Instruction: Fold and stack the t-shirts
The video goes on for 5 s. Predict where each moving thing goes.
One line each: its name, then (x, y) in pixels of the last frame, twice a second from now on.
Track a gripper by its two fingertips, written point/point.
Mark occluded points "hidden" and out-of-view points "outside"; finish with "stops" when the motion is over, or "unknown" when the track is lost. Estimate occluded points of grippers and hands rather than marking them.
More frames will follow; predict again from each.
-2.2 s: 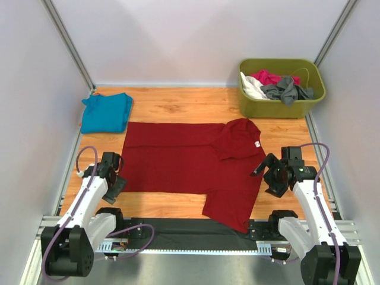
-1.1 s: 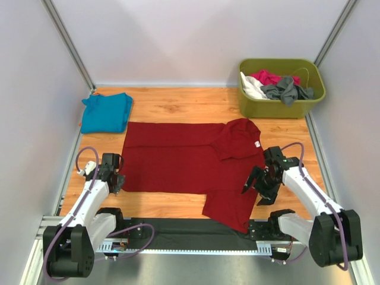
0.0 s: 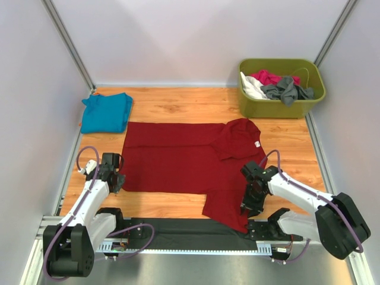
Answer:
dark red t-shirt: (198, 164) (196, 162) (193, 152) (192, 146) (192, 145) (193, 143) (193, 143) (194, 143) (194, 143) (194, 143) (188, 149)
robot's left gripper: (119, 185)/(119, 185) (117, 186)/(117, 186) (112, 169)/(112, 169) (114, 154)/(114, 154) (118, 145)/(118, 145) (119, 143)/(119, 143) (120, 140)/(120, 140) (111, 140)/(122, 130) (124, 115)/(142, 109) (149, 129)/(164, 129) (145, 145)/(160, 144)
robot's right gripper: (241, 215)/(246, 217) (244, 198)/(244, 198) (244, 159)/(244, 159) (248, 139)/(248, 139) (251, 138)/(251, 138) (252, 137)/(252, 137) (253, 138)/(253, 138) (246, 133)/(257, 138) (237, 128)/(251, 134) (235, 145)/(236, 145) (235, 146)/(235, 146)

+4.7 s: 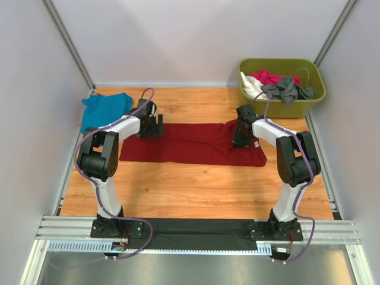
dark red t-shirt: (194, 143) (182, 154) (177, 157) (183, 150) (192, 154) (194, 155) (196, 155) stops
robot's left gripper: (146, 137)/(161, 136) (144, 162)/(160, 159) (139, 183)/(155, 179) (166, 175)/(180, 176) (179, 191)/(193, 192) (179, 174)/(193, 177) (185, 190)/(199, 193) (187, 182)/(205, 187) (157, 176)/(171, 173) (164, 207)/(176, 204) (168, 214)/(178, 210)
robot's right gripper: (235, 146)/(236, 146) (233, 145)/(233, 145) (205, 125)/(206, 125) (199, 111)/(201, 112) (202, 106)/(205, 107) (205, 83)/(213, 85) (205, 111)/(211, 112) (211, 114)/(227, 117) (224, 167)/(241, 172) (225, 201)/(238, 206) (220, 211)/(231, 215)

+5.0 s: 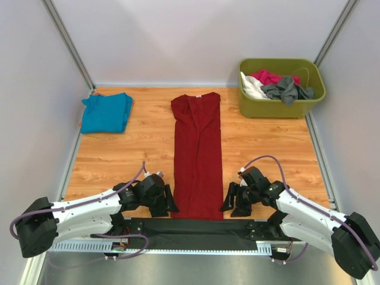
dark red t-shirt: (197, 156) (197, 156) (197, 156) (197, 147) (196, 139) (196, 134) stops
robot's left gripper: (168, 214)/(178, 211) (170, 212)/(175, 210) (172, 212)/(172, 212) (171, 198)/(171, 198) (171, 165)/(171, 165) (172, 144)/(172, 144) (175, 141)/(175, 141) (175, 140)/(176, 140) (173, 121)/(185, 117) (161, 149)/(176, 144) (163, 173)/(174, 169)
robot's right gripper: (220, 211)/(230, 216) (219, 214)/(225, 217) (221, 217)/(221, 217) (219, 202)/(219, 202) (222, 172)/(222, 172) (219, 147)/(219, 147) (220, 142)/(220, 142) (218, 140)/(219, 140) (209, 119)/(218, 124) (216, 137)/(230, 144) (216, 165)/(227, 169)

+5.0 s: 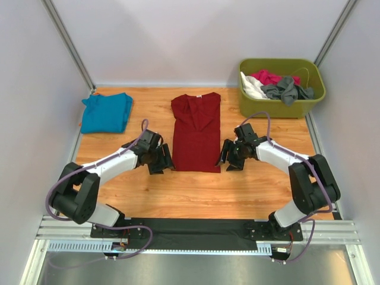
dark red t-shirt: (196, 133) (196, 133) (196, 133) (194, 145) (192, 153) (193, 146) (192, 140) (190, 137) stops
robot's left gripper: (164, 172)/(175, 168) (168, 172)/(176, 169) (173, 168)/(173, 168) (167, 179)/(167, 179) (162, 188)/(162, 188) (161, 148)/(161, 148) (167, 129)/(167, 129) (164, 126)/(164, 126) (161, 124)/(161, 124) (149, 127)/(164, 119) (170, 106)/(170, 106)
robot's right gripper: (216, 165)/(226, 169) (216, 167)/(223, 170) (218, 171)/(219, 171) (217, 182)/(217, 182) (220, 195)/(220, 195) (222, 150)/(222, 150) (222, 127)/(222, 127) (218, 119)/(218, 119) (211, 115)/(211, 115) (200, 108)/(213, 111) (204, 98)/(204, 98)

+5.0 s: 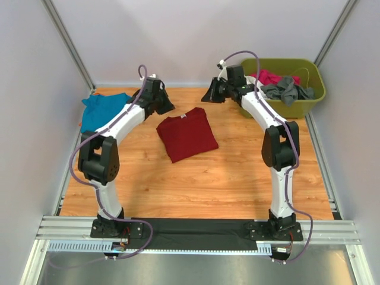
dark red t-shirt: (188, 135) (187, 136) (187, 136) (187, 137) (187, 137) (187, 136) (184, 134) (156, 125) (132, 119) (120, 113) (116, 110)
robot's left gripper: (174, 107)/(174, 107) (170, 121)/(170, 121) (172, 109)/(172, 109) (155, 110)/(167, 108) (153, 146)/(168, 140) (162, 137)/(173, 132) (168, 127)/(168, 127) (142, 110)/(142, 110) (120, 97)/(120, 97) (113, 91)/(113, 91) (107, 86)/(107, 86)
robot's right gripper: (203, 100)/(203, 100) (203, 122)/(203, 122) (203, 131)/(203, 131) (203, 112)/(209, 112) (218, 114)/(236, 117) (226, 117)/(245, 120) (233, 115)/(252, 120) stops

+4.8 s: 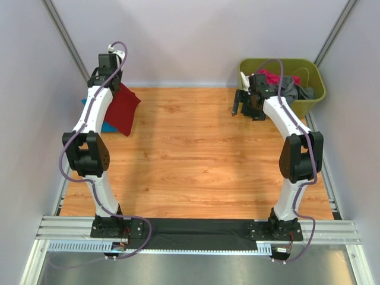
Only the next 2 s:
robot's left gripper: (110, 85)/(110, 85) (95, 93)/(95, 93) (79, 100)/(97, 99) (80, 99)/(101, 91) (104, 138)/(124, 134)
robot's right gripper: (234, 115)/(253, 119) (233, 115)/(252, 119) (229, 106)/(247, 110) (241, 97)/(261, 101) (255, 139)/(275, 142)

